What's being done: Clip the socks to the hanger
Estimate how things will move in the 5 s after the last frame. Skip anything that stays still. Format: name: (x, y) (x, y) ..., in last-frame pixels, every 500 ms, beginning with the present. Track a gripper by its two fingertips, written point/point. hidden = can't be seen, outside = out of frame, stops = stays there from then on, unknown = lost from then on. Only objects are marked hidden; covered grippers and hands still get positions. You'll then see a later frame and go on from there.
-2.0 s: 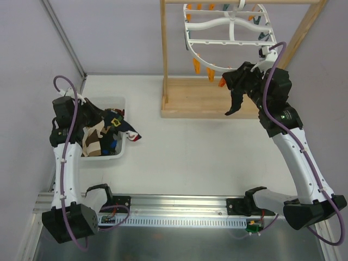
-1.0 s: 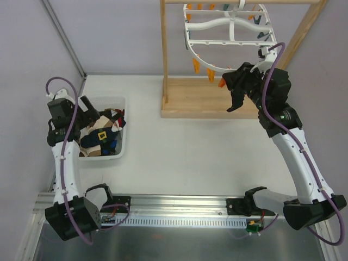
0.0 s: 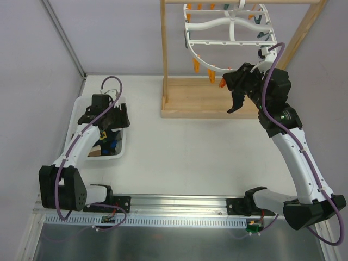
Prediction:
navy Santa sock: (104, 134) (106, 134) (107, 132) (112, 127) (134, 124) (175, 119) (198, 107) (204, 104) (201, 103) (179, 101) (133, 104)
navy Santa sock: (237, 97) (237, 98) (237, 98) (237, 96) (236, 98) (236, 98) (235, 97) (226, 98) (215, 97) (208, 93) (211, 96)
robot's left gripper: (117, 124)/(129, 123) (119, 121)/(128, 120) (124, 122)/(126, 122) (127, 119)/(127, 119) (146, 113)/(146, 113) (179, 104)/(180, 105) (199, 92)/(199, 92) (205, 91)/(205, 91) (202, 86)/(203, 86) (175, 88)/(175, 88) (115, 85)/(116, 85)
robot's right gripper: (225, 75)/(229, 75) (226, 75)/(230, 75) (226, 75)/(230, 75) (226, 75)/(230, 75) (225, 75)/(229, 75) (224, 75)/(228, 75) (223, 75)/(226, 75) (215, 78)/(215, 78) (216, 79)/(216, 79) (220, 79)/(220, 79) (220, 80)/(220, 80)

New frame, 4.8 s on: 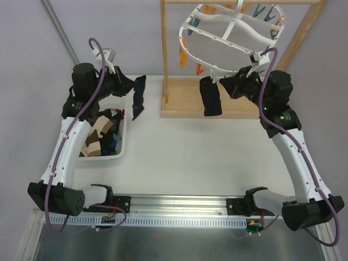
navy Santa sock: (139, 97) (124, 114) (117, 125) (116, 128) stops
navy Santa sock: (210, 96) (211, 96) (210, 95) (210, 95) (211, 96) (211, 95) (212, 96) (214, 98) (227, 98) (243, 98) (238, 99)
robot's left gripper: (136, 82)/(136, 82) (111, 96)/(111, 96) (114, 118)/(115, 118) (106, 114)/(121, 112) (157, 81)/(170, 87) (185, 67)/(194, 75) (196, 64)/(202, 73) (203, 67)/(204, 70) (210, 77)/(212, 80) (212, 75)/(214, 77) (214, 74)/(215, 76)
robot's right gripper: (221, 79)/(221, 79) (218, 82)/(218, 82) (216, 82)/(216, 82) (216, 80)/(217, 80) (208, 83)/(210, 83) (208, 84)/(211, 84) (209, 84)/(212, 84) (212, 85)/(216, 85) (210, 80)/(219, 79) (221, 79)/(232, 78) (228, 80)/(241, 80)

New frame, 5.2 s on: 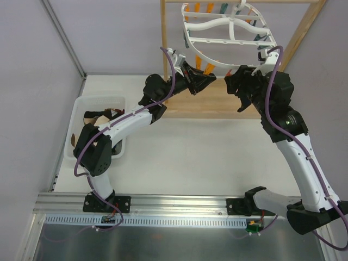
navy Santa sock: (245, 97) (234, 100) (239, 97) (236, 101) (230, 100) (234, 100) (231, 100) (244, 95) (242, 98) (240, 99) (236, 99)
robot's left gripper: (214, 75)/(216, 76) (213, 73)/(218, 80) (213, 95)/(216, 105) (220, 84)/(223, 91) (223, 81)/(224, 85) (223, 82)/(224, 84) (225, 80)/(227, 83) (226, 80)/(228, 82) (219, 83)/(229, 93) (159, 95)/(172, 99) (104, 117)/(122, 112)
robot's right gripper: (227, 77)/(239, 77) (228, 75)/(232, 75) (222, 77)/(226, 77) (220, 79)/(224, 78) (219, 79)/(223, 78) (219, 79)/(225, 79) (219, 77)/(229, 77) (224, 75)/(229, 76) (225, 74)/(229, 75) (224, 77)/(227, 77) (223, 77)/(227, 77)

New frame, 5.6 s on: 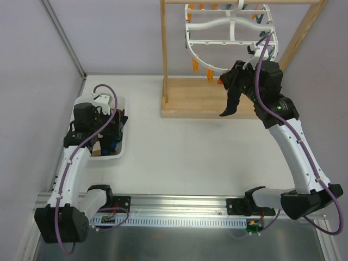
navy Santa sock: (116, 128) (117, 128) (118, 127) (123, 126) (145, 127) (178, 119) (202, 107) (207, 106) (209, 104) stops
robot's left gripper: (106, 121)/(122, 124) (113, 121)/(123, 124) (119, 120)/(119, 120) (120, 119)/(120, 120) (143, 119)/(143, 119) (176, 106)/(176, 106) (200, 91)/(200, 91) (206, 93)/(206, 93) (207, 89)/(207, 90) stops
robot's right gripper: (222, 76)/(226, 77) (221, 77)/(225, 77) (221, 76)/(224, 76) (222, 76)/(225, 76) (220, 76)/(223, 76) (218, 75)/(221, 75) stops

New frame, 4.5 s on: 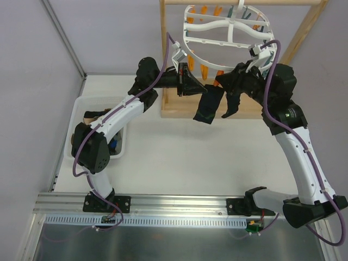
navy Santa sock: (209, 104) (209, 103) (208, 100) (203, 97) (206, 99) (208, 99) (207, 96) stops
navy Santa sock: (233, 100) (233, 99) (231, 100) (230, 100) (229, 99) (226, 99) stops
robot's left gripper: (208, 90)/(208, 90) (208, 88)/(208, 88) (208, 85)/(208, 85) (207, 80)/(207, 81) (207, 81)/(207, 81) (207, 84)/(207, 84) (196, 82)/(201, 91) (126, 92)/(143, 93) (110, 130)/(128, 127) (109, 133)/(127, 130) (113, 128)/(131, 124)
robot's right gripper: (217, 77)/(220, 76) (216, 78)/(219, 76) (216, 79)/(219, 77) (216, 79)/(219, 77) (209, 87)/(223, 80) (218, 88)/(236, 84) (232, 103)/(253, 101) (232, 126)/(252, 126) (229, 136)/(247, 138) (229, 134)/(247, 136) (229, 132)/(247, 131)

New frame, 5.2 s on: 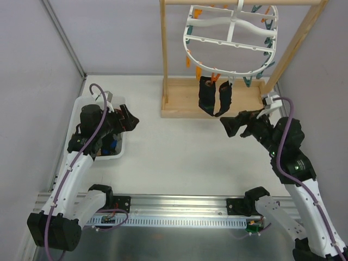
navy Santa sock: (207, 96) (207, 96) (207, 96) (200, 91) (197, 88) (204, 89) (215, 91) (221, 94) (225, 96) stops
navy Santa sock: (225, 99) (225, 99) (225, 98) (216, 96) (212, 94) (220, 95) (231, 96) (237, 96) (241, 95) (243, 94) (244, 93)
robot's left gripper: (122, 121)/(138, 119) (130, 107)/(145, 108) (131, 106)/(146, 108) (131, 107)/(145, 109) (133, 107)/(147, 109) (154, 82)/(168, 87) (175, 53)/(189, 56) (196, 51)/(207, 55) (200, 51)/(210, 54) (201, 54)/(210, 56) (202, 54)/(211, 57)
robot's right gripper: (221, 118)/(239, 113) (195, 91)/(212, 86) (186, 76)/(202, 74) (185, 73)/(197, 71) (196, 70)/(209, 68) (224, 70)/(238, 70) (238, 71)/(252, 70) (234, 76)/(247, 74) (224, 83)/(235, 80) (220, 83)/(230, 81) (220, 79)/(229, 78)

